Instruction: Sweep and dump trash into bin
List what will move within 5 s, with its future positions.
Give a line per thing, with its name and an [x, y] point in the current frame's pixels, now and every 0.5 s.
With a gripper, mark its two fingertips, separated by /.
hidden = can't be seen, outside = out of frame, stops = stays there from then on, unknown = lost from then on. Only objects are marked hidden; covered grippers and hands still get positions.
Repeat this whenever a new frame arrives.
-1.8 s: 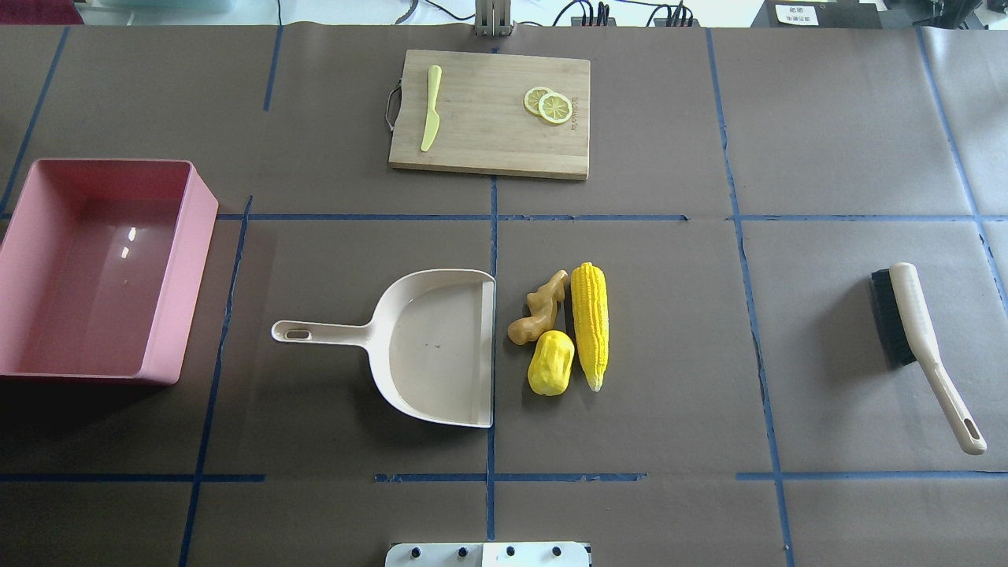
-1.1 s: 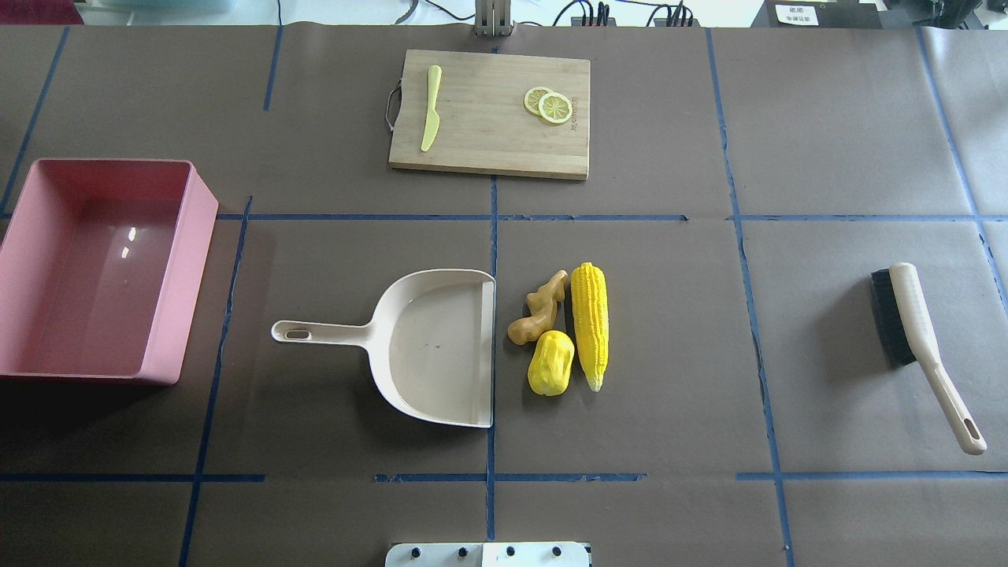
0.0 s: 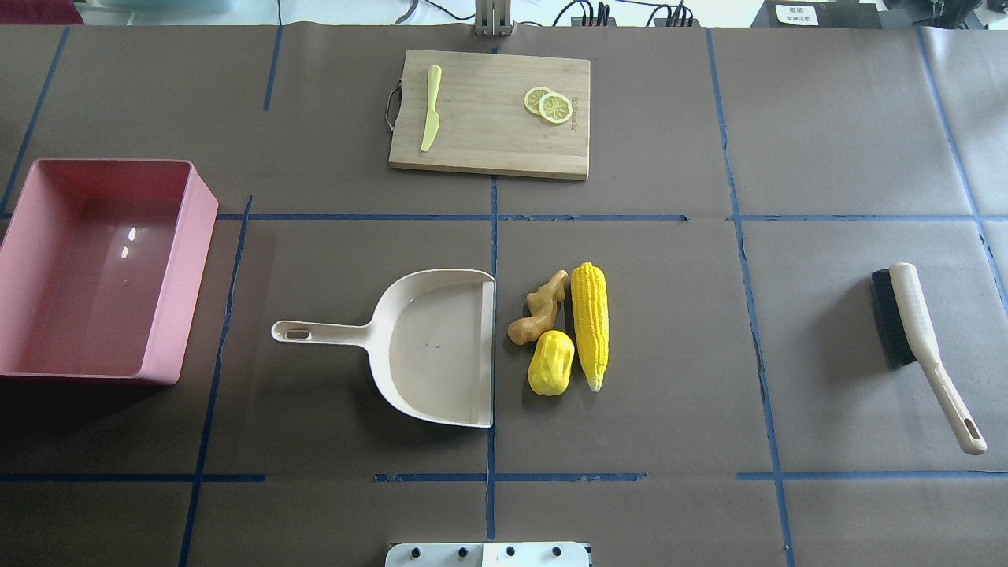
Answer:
beige hand brush with black bristles: [920, 345] [920, 345] [920, 345] [920, 345] [920, 345] [920, 345] [915, 345] [868, 345] [821, 341] [776, 336] [731, 330]
robot's left gripper: outside outside outside outside outside outside outside [110, 194]/[148, 232] [226, 232]/[241, 285] [278, 279]/[281, 337] [304, 303]/[303, 363]
robot's right gripper: outside [996, 315]/outside [929, 354]/[993, 355] [902, 376]/[965, 378] [904, 394]/[968, 397] [912, 403]/[970, 406] [918, 410]/[936, 411] [876, 412]/[893, 411] [804, 395]/[821, 393] [748, 395]/[766, 393] [731, 400]/[749, 397]

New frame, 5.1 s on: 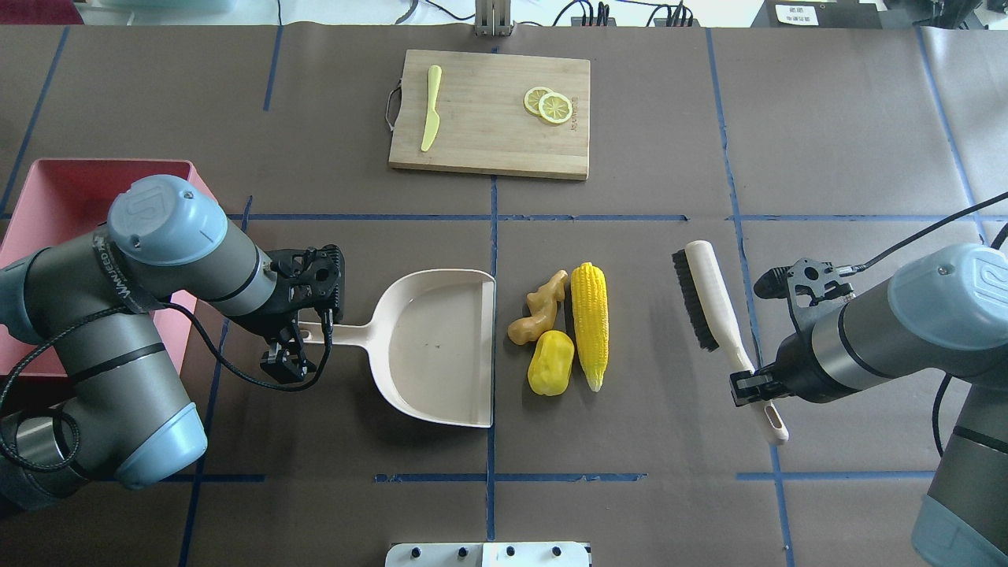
beige dustpan: [416, 345] [416, 345] [414, 345] [411, 339] [414, 335] [417, 332] [420, 328] [428, 321] [436, 320] stops
beige hand brush with black bristles: [721, 329] [716, 343] [703, 348] [693, 350] [675, 356] [656, 362] [636, 367] [610, 367] [578, 368] [540, 366] [508, 360]
yellow corn cob: [591, 324] [591, 324] [591, 324] [591, 324] [591, 324] [591, 324] [586, 324] [565, 324] [541, 324] [503, 324] [474, 318]
tan ginger root: [539, 310] [539, 310] [539, 310] [539, 310] [539, 310] [539, 310] [536, 309] [525, 305] [500, 297] [451, 287] [435, 306]
lumpy yellow potato: [551, 364] [551, 364] [551, 364] [551, 364] [551, 364] [551, 364] [549, 364] [539, 368] [518, 371] [479, 368] [450, 365]
robot's left gripper: [310, 308]/[308, 367] [321, 316]/[319, 372] [318, 333]/[317, 361] [315, 337]/[315, 357] [321, 334]/[321, 355] [322, 332]/[323, 352] [324, 331]/[325, 351] [332, 323]/[333, 343] [340, 326]/[342, 347] [343, 329]/[345, 350] [345, 335]/[348, 355]
robot's right gripper: [731, 400]/[748, 397] [726, 414]/[744, 410] [714, 420]/[732, 417] [704, 420]/[722, 416] [676, 413]/[694, 410] [651, 417]/[670, 415] [636, 440]/[655, 438] [608, 437]/[626, 435] [576, 439]/[594, 438] [533, 436]/[552, 435] [497, 429]/[516, 429]

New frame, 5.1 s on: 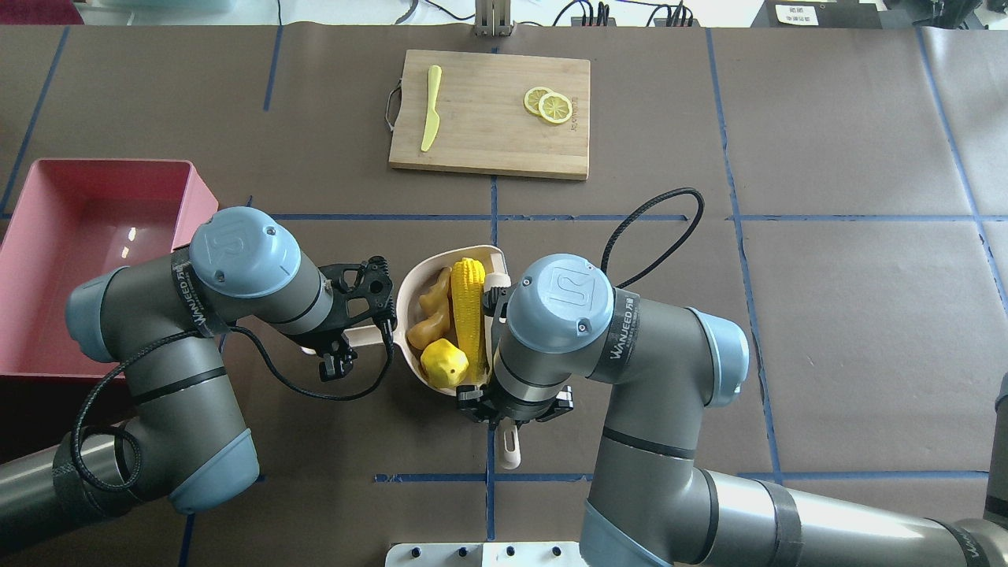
beige dustpan: [444, 323] [443, 315] [445, 297] [442, 259] [407, 212] [284, 176] [133, 164] [34, 176] [10, 191] [4, 206] [4, 212]
beige hand brush with black bristles: [501, 359] [498, 346] [513, 329] [577, 284] [643, 247] [687, 248] [715, 251] [747, 253] [765, 258] [780, 264] [783, 266]
yellow corn cob: [468, 317] [464, 302] [475, 282] [472, 243] [438, 194] [323, 159] [176, 150] [63, 167] [79, 198] [124, 232] [172, 238]
tan ginger root: [432, 310] [431, 308] [439, 292] [431, 255] [393, 211] [273, 181] [123, 174] [22, 187] [15, 214] [30, 244] [79, 302]
lumpy yellow potato: [444, 364] [451, 358] [472, 338] [470, 301] [436, 258] [320, 222] [169, 209] [51, 223] [35, 256] [40, 293] [85, 345]
robot's left gripper: [346, 335]/[348, 356] [347, 334]/[351, 354] [355, 328]/[362, 348] [361, 312]/[369, 331] [310, 259]/[321, 278] [187, 233]/[199, 252] outside/[6, 247] outside outside outside outside
robot's right gripper: [489, 427]/[508, 427] [483, 414]/[503, 414] [495, 404]/[516, 404] [534, 366]/[555, 368] [623, 324]/[645, 328] [671, 323]/[692, 326] [701, 325]/[722, 327] [740, 327]/[761, 328] [762, 330]/[783, 330] [775, 336]/[796, 336] [779, 338]/[800, 338]

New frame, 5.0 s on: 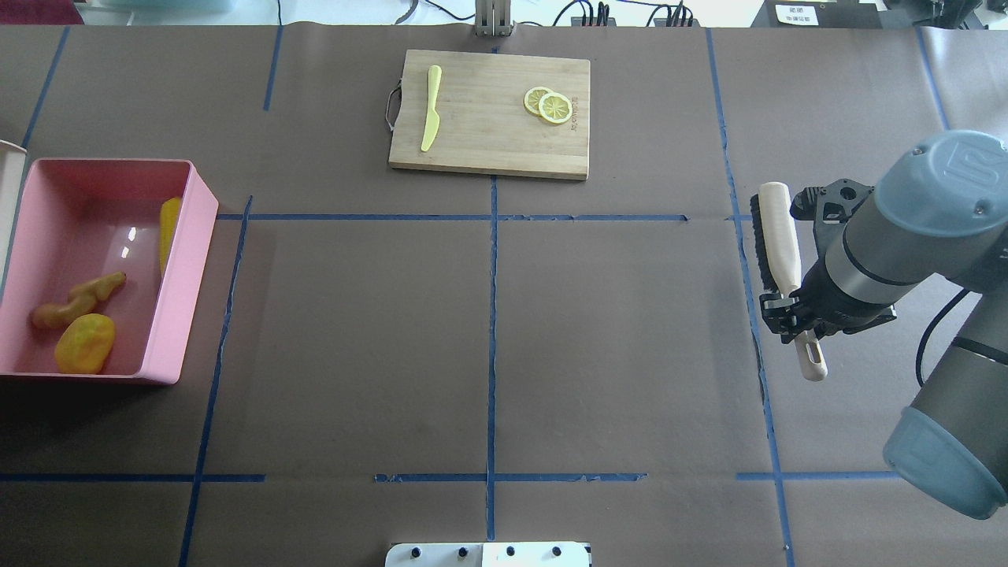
beige dustpan: [3, 213] [15, 210] [88, 158] [246, 226] [334, 316] [378, 337] [390, 336] [402, 336] [411, 334] stops
beige hand brush with black bristles: [783, 266] [781, 265] [780, 265] [783, 267] [801, 280] [828, 298] [828, 298] [827, 299] [826, 299] [827, 301] [850, 314]
robot's left gripper: outside outside outside [141, 225]/[137, 249] [226, 291]/[220, 314] [274, 313]/[269, 334] [285, 320]/[282, 342] [310, 317]/[307, 338] [314, 306]/[310, 327] [317, 281]/[310, 335] [302, 272]/[299, 333]
robot's right gripper: [779, 338]/[800, 338] [779, 338]/[800, 338] [775, 338]/[796, 338] [779, 339]/[800, 339] [803, 353]/[824, 353] [832, 369]/[852, 368] [833, 370]/[854, 370] [832, 370]/[852, 370] [829, 371]/[850, 370] [828, 372]/[849, 371] [852, 382]/[873, 382]

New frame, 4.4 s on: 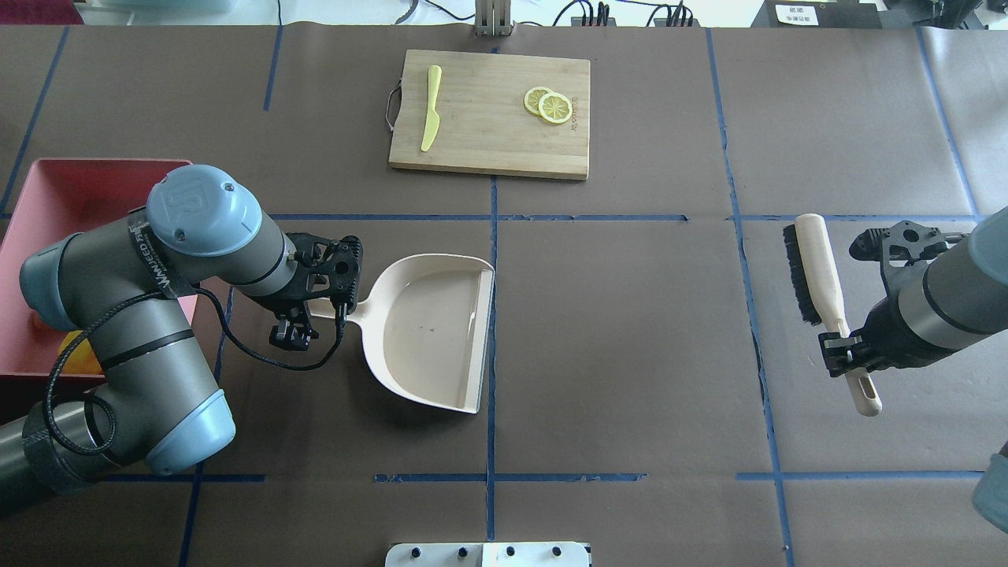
beige hand brush with black bristles: [824, 299] [846, 312] [868, 325] [891, 338] [891, 343] [890, 348] stops
robot's left gripper: [317, 287]/[311, 332] [308, 273]/[305, 334] [247, 252]/[248, 315] [154, 217]/[164, 279] [126, 205]/[140, 267] [125, 205]/[139, 266] [117, 199]/[132, 260] outside/[8, 214] outside outside outside
robot's right gripper: [828, 371]/[848, 371] [846, 379]/[866, 379] [878, 396]/[899, 396] [894, 405]/[913, 405] [900, 412]/[919, 411] [898, 414]/[923, 414] [888, 411]/[935, 411] [912, 369]/[979, 378] [995, 341]/outside outside outside

